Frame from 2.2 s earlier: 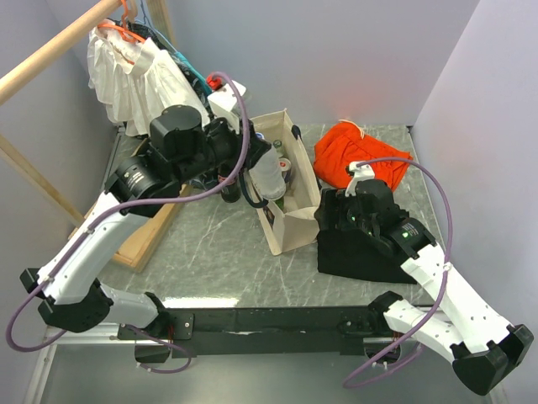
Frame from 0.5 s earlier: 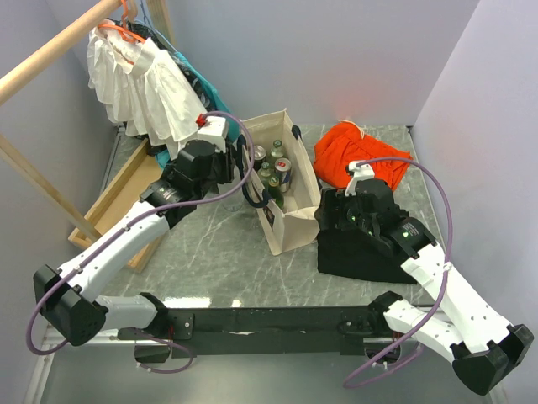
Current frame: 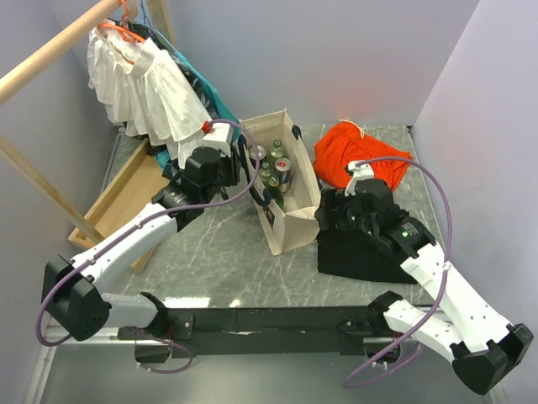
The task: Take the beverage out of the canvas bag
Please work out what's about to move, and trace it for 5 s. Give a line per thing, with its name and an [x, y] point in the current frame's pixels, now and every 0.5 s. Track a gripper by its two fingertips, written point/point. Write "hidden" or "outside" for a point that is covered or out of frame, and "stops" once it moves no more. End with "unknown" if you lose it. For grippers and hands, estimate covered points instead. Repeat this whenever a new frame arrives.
clear plastic water bottle: [232, 184] [239, 190] [243, 193] stops
robot's left gripper: [229, 162]/[239, 163] [235, 164]/[245, 165] [238, 167]/[247, 168] [238, 166]/[248, 168] [236, 162]/[252, 163] [235, 158]/[255, 159] [231, 148]/[260, 151] [241, 134]/[270, 140] [256, 131]/[283, 138] [269, 137]/[296, 146] [269, 143]/[296, 152]
robot's right gripper: [316, 213]/[345, 209] [316, 213]/[345, 209] [315, 214]/[344, 209] [315, 214]/[344, 209] [315, 214]/[344, 209] [315, 214]/[344, 209] [315, 214]/[344, 209] [319, 210]/[348, 203] [312, 204]/[340, 193] [296, 205]/[323, 192] [293, 216]/[320, 202]

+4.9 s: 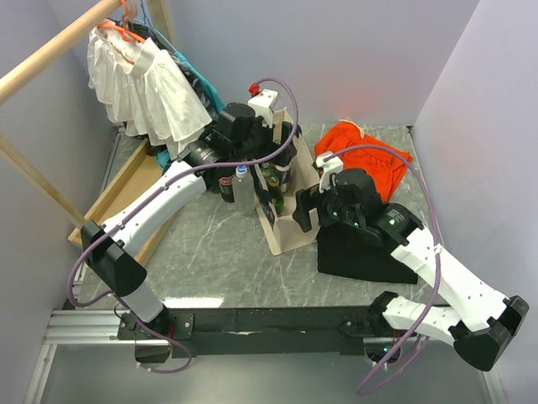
robot's left gripper: [269, 142]/[296, 152] [269, 152]/[295, 162] [269, 161]/[295, 170] [262, 165]/[289, 174] [273, 163]/[299, 174] [271, 173]/[296, 183] [266, 174]/[292, 184] [263, 173]/[287, 182] [265, 175]/[284, 182] [265, 177]/[283, 183] [268, 180]/[282, 186]

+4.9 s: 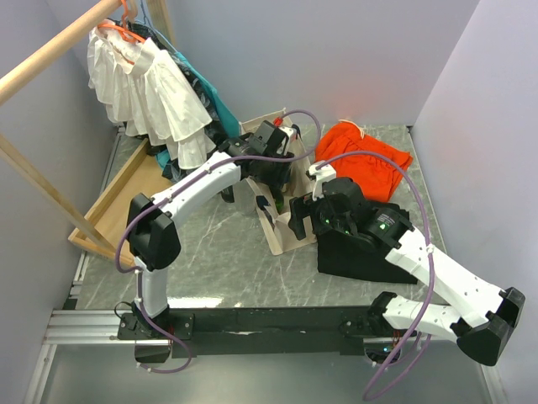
green glass bottle with yellow label: [276, 194] [276, 194] [276, 194] [277, 194] [278, 186] [277, 181] [275, 176] [272, 169] [266, 166] [253, 166] [238, 168]
robot's left gripper: [268, 180]/[282, 186] [270, 182]/[280, 185] [271, 182]/[280, 186] [272, 182]/[280, 186] [276, 171]/[285, 174] [275, 168]/[283, 172] [272, 160]/[281, 163] [267, 149]/[276, 153] [261, 146]/[270, 150] [253, 137]/[262, 142] [233, 142]/[243, 145]

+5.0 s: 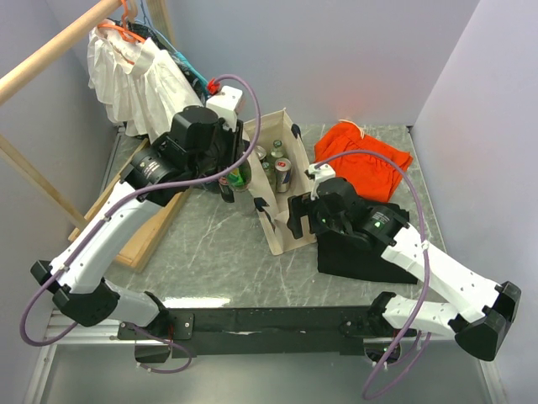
green glass bottle with yellow label: [237, 168] [215, 174] [213, 184] [208, 188] [214, 192] [218, 195] [221, 195] stops
robot's left gripper: [232, 142]/[242, 145] [209, 147]/[220, 150] [205, 162]/[215, 164] [199, 169]/[209, 170] [206, 173]/[215, 173] [210, 172]/[219, 173] [212, 174]/[221, 175] [215, 179]/[223, 179] stops

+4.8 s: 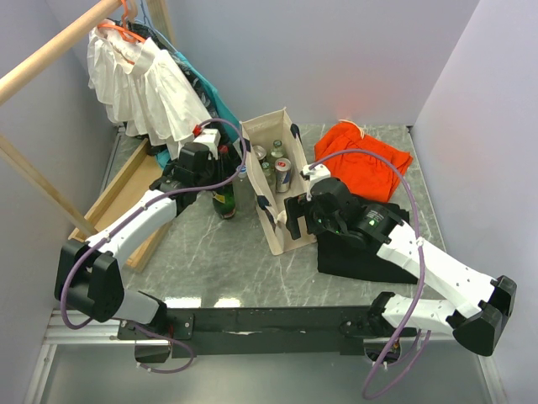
robot's left gripper: [217, 177]/[225, 177] [216, 173]/[231, 174] [217, 171]/[233, 172] [213, 161]/[241, 163] [214, 151]/[241, 154] [226, 136]/[252, 141] [254, 134]/[279, 143] [259, 141]/[284, 150] [264, 147]/[288, 157] [268, 148]/[291, 158] [275, 152]/[298, 162]
robot's right gripper: [287, 224]/[316, 213] [287, 224]/[315, 213] [287, 225]/[315, 213] [287, 225]/[315, 213] [288, 225]/[316, 214] [293, 232]/[321, 221] [296, 212]/[326, 201] [295, 202]/[326, 192] [294, 199]/[326, 190] [296, 207]/[327, 198] [297, 214]/[328, 205]

